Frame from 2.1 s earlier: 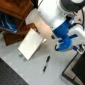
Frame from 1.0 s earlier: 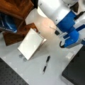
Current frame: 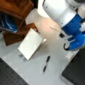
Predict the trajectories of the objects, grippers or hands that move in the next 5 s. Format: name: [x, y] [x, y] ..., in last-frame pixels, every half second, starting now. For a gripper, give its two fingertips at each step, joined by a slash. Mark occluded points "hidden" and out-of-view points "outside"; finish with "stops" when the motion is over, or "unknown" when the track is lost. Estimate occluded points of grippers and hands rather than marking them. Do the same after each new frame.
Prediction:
gripper: outside [82, 52]/outside [68, 52]/[79, 50] [66, 52]/[75, 50] [63, 54]/[72, 51] [65, 54]/[73, 52] [67, 56]/[75, 53] [68, 59]/[77, 56] [69, 60]/[78, 57] [71, 59]/[74, 58] [71, 58]/[72, 57]

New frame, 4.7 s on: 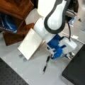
black jewelry box lid: [78, 69] [78, 68] [78, 68] [79, 67] hidden hidden hidden hidden hidden hidden hidden
gripper: [71, 58]/[73, 58] [72, 57]/[73, 57] [74, 55]/[75, 54] [79, 54]/[81, 53] outside outside outside outside outside outside outside

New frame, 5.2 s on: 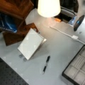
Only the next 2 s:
gripper: outside outside outside [77, 52]/outside [65, 45]/[81, 51]

